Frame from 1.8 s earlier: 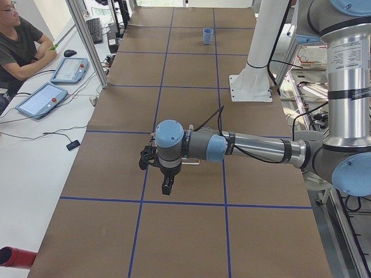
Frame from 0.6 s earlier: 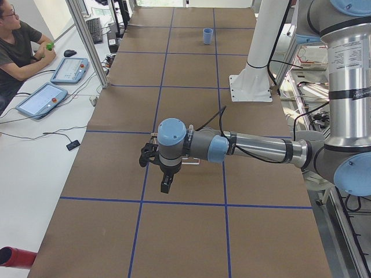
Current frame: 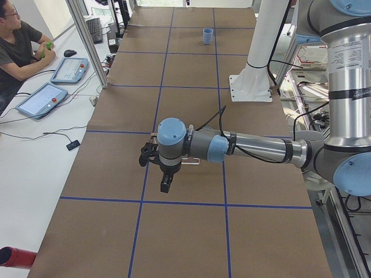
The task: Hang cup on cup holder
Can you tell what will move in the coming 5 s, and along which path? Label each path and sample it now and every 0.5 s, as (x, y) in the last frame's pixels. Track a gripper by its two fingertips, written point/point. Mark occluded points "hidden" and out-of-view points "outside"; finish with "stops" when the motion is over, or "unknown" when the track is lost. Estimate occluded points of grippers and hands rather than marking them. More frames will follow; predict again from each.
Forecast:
light blue cup: (208, 36) (208, 36) (208, 36) (208, 36) (208, 36) (208, 36) (207, 36) (207, 35) (195, 35) (184, 34) (175, 35)
robot's left gripper: (166, 189)/(173, 170) (167, 188)/(173, 169) (167, 186)/(173, 167) (167, 185)/(174, 166) (168, 185)/(174, 166) (168, 185)/(174, 166) (168, 185)/(174, 166) (168, 186)/(174, 166) (164, 174)/(171, 155) (156, 136)/(161, 119) (161, 103)/(161, 86)
robot's right gripper: (187, 6)/(186, 3) (188, 8)/(187, 4) (193, 16)/(191, 12) (200, 23)/(198, 19) (204, 27)/(202, 24) (206, 30)/(204, 26) (207, 32)/(205, 30) (204, 29)/(204, 29) (197, 25)/(197, 25) (182, 27)/(182, 27) (175, 33)/(175, 33)

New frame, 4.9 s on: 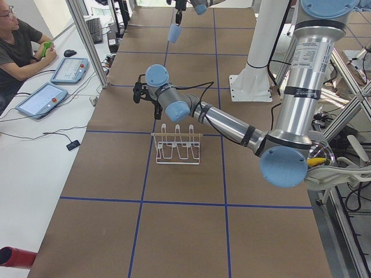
light blue cup: (174, 34) (179, 41) (181, 39) (183, 36) (186, 32) (188, 31) (191, 30) (193, 29) stops
robot's left gripper: (160, 108)/(161, 92) (167, 83)/(166, 67) (169, 70)/(166, 53) (176, 62)/(171, 46) (186, 54)/(179, 40) (190, 48)/(181, 35) (194, 46)/(185, 34) (198, 42)/(189, 30) stops
robot's right gripper: (175, 32)/(175, 32) (179, 39)/(179, 39) (182, 39)/(182, 39) (185, 38)/(185, 39) (188, 34)/(188, 34) (193, 33)/(193, 34) (194, 32)/(194, 33) (196, 33)/(196, 34) stops

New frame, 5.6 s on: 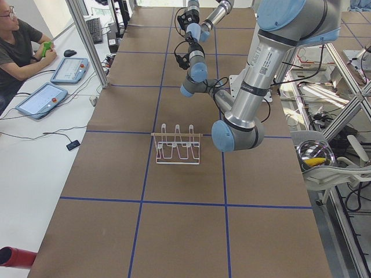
light blue cup: (194, 32) (172, 48) (149, 64) (132, 80) (133, 96) (140, 106) (153, 110) (167, 115) stops
robot's left gripper: (196, 42)/(190, 33) (179, 52)/(175, 40) (154, 66)/(150, 52) (132, 86)/(130, 72) (128, 103)/(129, 91) (143, 112)/(143, 100) (159, 116)/(159, 106) (164, 116)/(165, 106) (166, 119)/(167, 109) (166, 120)/(167, 110) (163, 118)/(165, 108)
robot's right gripper: (190, 24)/(195, 37) (181, 18)/(185, 30) (171, 17)/(171, 25) (167, 19)/(166, 21) (163, 14)/(162, 12) (165, 12)/(163, 9) (168, 11)/(166, 7) stops

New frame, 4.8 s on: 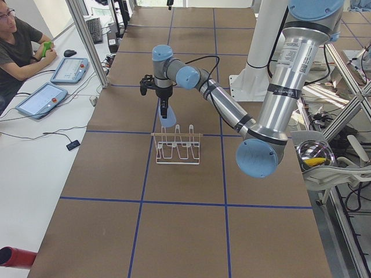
light blue cup: (168, 116) (166, 118) (164, 121) (163, 124) (163, 127) (163, 129) (164, 132) (166, 133) (166, 133) (166, 133) hidden
robot's left gripper: (164, 118)/(165, 108) (162, 120)/(164, 110) (161, 123)/(163, 114) (160, 127)/(161, 117) (160, 129)/(161, 120) (160, 131)/(162, 121) (161, 130)/(163, 119) (161, 127)/(164, 114) (153, 137)/(160, 124) (153, 157)/(158, 139) (158, 167)/(162, 149)
robot's right gripper: (168, 10)/(167, 6) (169, 10)/(167, 6) (169, 10)/(167, 6) (170, 9)/(168, 5) (170, 9)/(168, 5) (170, 9)/(168, 5) (170, 10)/(168, 5) (170, 10)/(168, 6) (171, 7)/(170, 2) (176, 5)/outside (178, 5)/outside

